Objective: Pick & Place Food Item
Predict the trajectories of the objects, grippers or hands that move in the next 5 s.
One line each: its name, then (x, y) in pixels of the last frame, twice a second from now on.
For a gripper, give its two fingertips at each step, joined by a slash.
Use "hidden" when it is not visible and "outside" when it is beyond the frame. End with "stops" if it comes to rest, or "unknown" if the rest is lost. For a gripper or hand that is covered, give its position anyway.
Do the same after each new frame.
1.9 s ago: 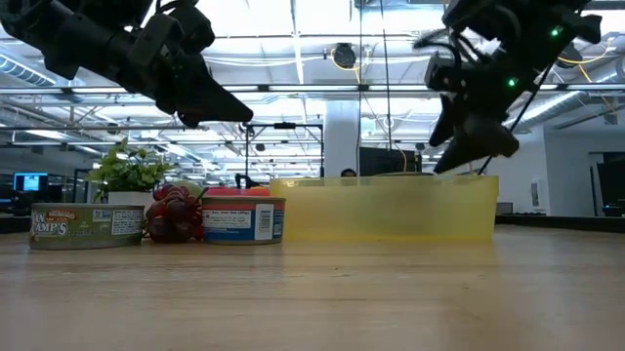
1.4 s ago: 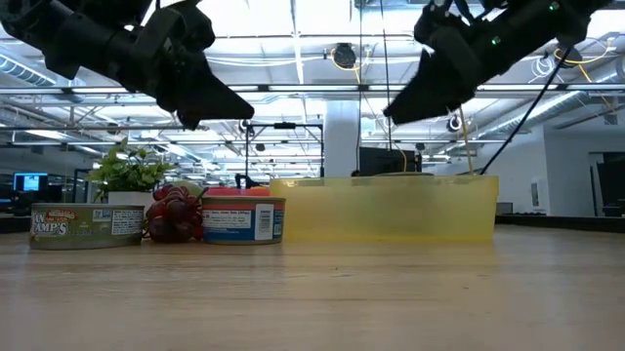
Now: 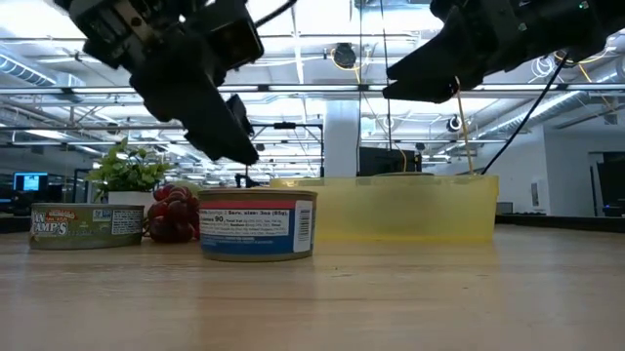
blue and red labelled tuna can: (258, 225) (245, 225) (230, 224) (208, 224) (241, 224) (254, 224) (258, 217) (262, 210) (267, 203) (263, 194) (295, 152)
robot's left gripper: (250, 159)/(235, 140) (214, 194)/(201, 188) (197, 206)/(195, 206) (172, 157)/(172, 157) (158, 208)/(158, 208) (164, 223)/(164, 223) (172, 225)/(172, 225) (177, 227)/(177, 227) (178, 228)/(177, 228) (192, 227)/(191, 227) (231, 118)/(231, 117)
robot's right gripper: (382, 78)/(379, 97) (391, 40)/(377, 66) (390, 48)/(378, 71) (388, 46)/(377, 70) (388, 34)/(375, 60) (351, 152)/(331, 137) (335, 258)/(313, 199) (345, 272)/(312, 204) (320, 258)/(292, 197) (289, 215)/(274, 177) (310, 178)/(299, 144)

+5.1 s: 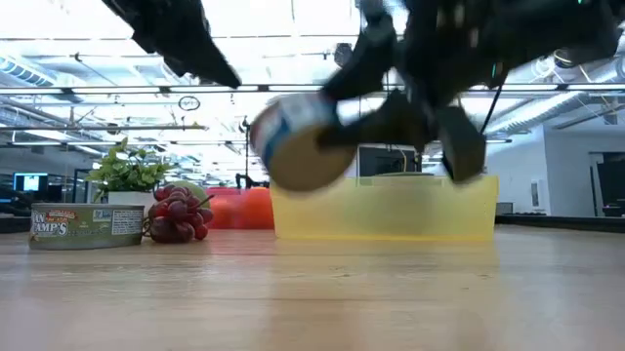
blue and red labelled tuna can: (304, 141) (320, 149) (321, 162) (323, 195) (324, 203) (324, 203) (324, 203) (321, 202) stops
robot's left gripper: (238, 88)/(238, 88) (250, 85)/(250, 85) (254, 108)/(254, 107) (254, 113)/(254, 113) (252, 117)/(252, 117) (252, 119)/(252, 118) stops
robot's right gripper: (312, 142)/(305, 112) (323, 125)/(324, 104) (326, 170)/(323, 147) (324, 173)/(321, 133) (308, 126)/(320, 102) (312, 140)/(323, 136) (321, 157)/(321, 156) (320, 177)/(320, 177) (321, 174)/(321, 174) (318, 134)/(318, 134) (317, 145)/(316, 143)

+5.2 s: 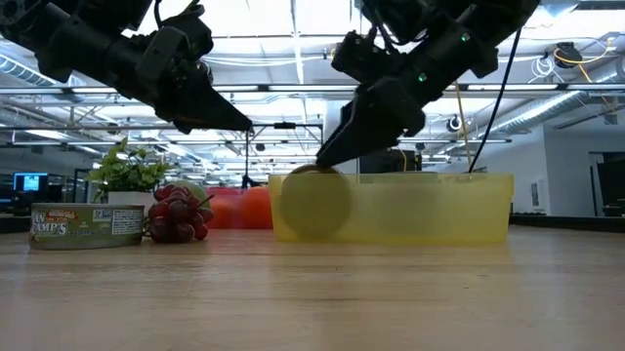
blue and red labelled tuna can: (315, 203) (312, 203) (311, 203) (314, 185) (318, 192) (331, 205) (356, 205) (398, 202) (415, 202) (391, 188) (366, 174)
robot's right gripper: (315, 166)/(315, 162) (315, 170)/(319, 170) (319, 185)/(320, 185) (316, 179)/(315, 175) (324, 198)/(315, 175) (321, 191)/(318, 173) (320, 194)/(321, 182) (343, 149)/(346, 147) (404, 165)/(407, 167) (405, 184)/(408, 183) (396, 177)/(394, 177)

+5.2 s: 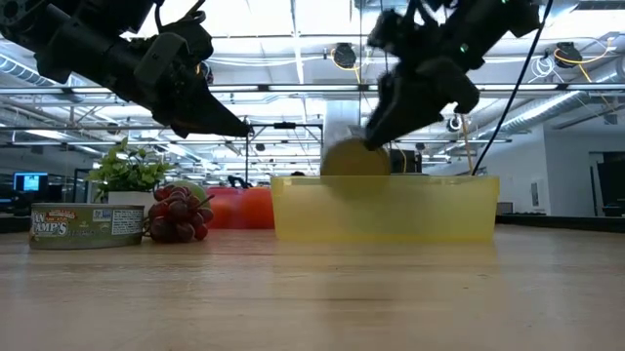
blue and red labelled tuna can: (356, 169) (337, 181) (318, 193) (303, 203) (303, 203) (306, 203) (308, 203) (296, 202) stops
translucent yellow bin: (385, 210) (379, 210) (374, 210) stops
robot's left gripper: (248, 130)/(248, 130) (248, 130)/(248, 130) (245, 135)/(245, 134) (246, 135)/(246, 134) (246, 135)/(246, 135) (245, 137)/(245, 136) (245, 137)/(245, 137) (242, 142)/(242, 142) (210, 150)/(215, 145) (138, 203)/(150, 202) (117, 217)/(127, 222)
robot's right gripper: (364, 149)/(359, 145) (341, 184)/(330, 162) (324, 177)/(313, 137) (313, 171)/(315, 138) (309, 185)/(302, 161) (304, 184)/(296, 169) (324, 196)/(314, 185) (349, 167)/(338, 162) (373, 119)/(367, 127) (395, 113)/(387, 124) (397, 112)/(388, 123)

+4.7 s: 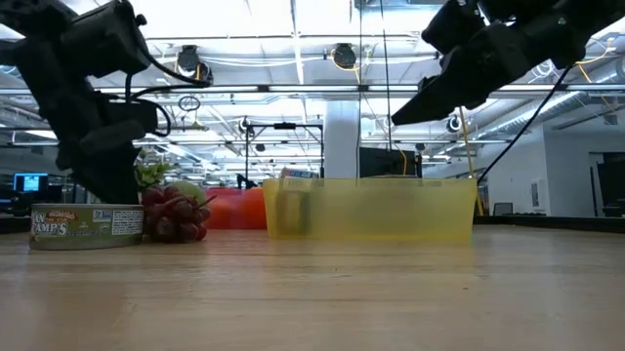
green pear: (180, 205) (180, 205) (180, 205) (181, 204) (185, 203) (179, 197) (185, 156) (205, 127) (222, 119) (224, 90) (229, 107)
robot's left gripper: (126, 209)/(140, 208) (112, 220)/(117, 230) (128, 223)/(130, 232) (134, 229)/(134, 234) (135, 243)/(136, 244) (128, 231)/(128, 231) (147, 152)/(147, 152) (137, 127)/(137, 127) (154, 109)/(154, 109) (157, 86)/(157, 86) (171, 87)/(171, 87)
robot's right gripper: (397, 113)/(389, 123) (397, 112)/(388, 123) (397, 112)/(388, 122) (397, 113)/(388, 123) (397, 113)/(388, 123) (397, 112)/(388, 123) (387, 98)/(380, 111) (339, 67)/(332, 79) (257, 69)/(258, 80) (239, 34)/(242, 59) (227, 96)/(236, 98)

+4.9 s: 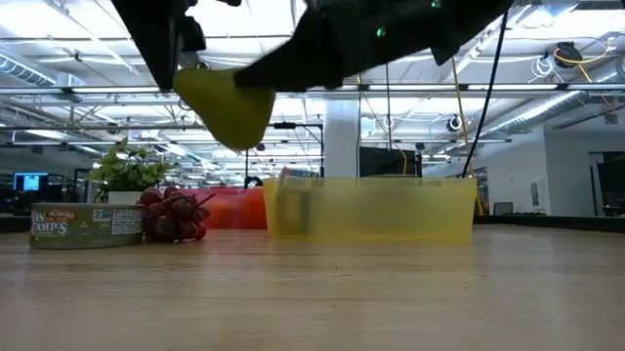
green pear: (228, 105) (234, 113) (250, 139) (265, 120) (265, 87) (261, 54) (257, 51) (253, 49) (249, 47) (238, 108) (231, 145)
robot's left gripper: (169, 88)/(169, 88) (177, 87)/(177, 87) (195, 74)/(194, 72) (231, 37)/(231, 27) (228, 38)/(229, 14) (246, 45)/(245, 11) (257, 51)/(255, 17) (261, 53)/(260, 33) (241, 35)/(242, 20) (236, 74)/(242, 70) (241, 154)/(249, 152)
robot's right gripper: (231, 79)/(238, 88) (221, 112)/(230, 111) (234, 120)/(238, 125) (243, 122)/(246, 127) (267, 58)/(271, 79) (247, 28)/(259, 54) (247, 29)/(259, 55) (247, 35)/(259, 60) (271, 7)/(280, 39) (340, 3)/(345, 32) (346, 18)/(352, 42)

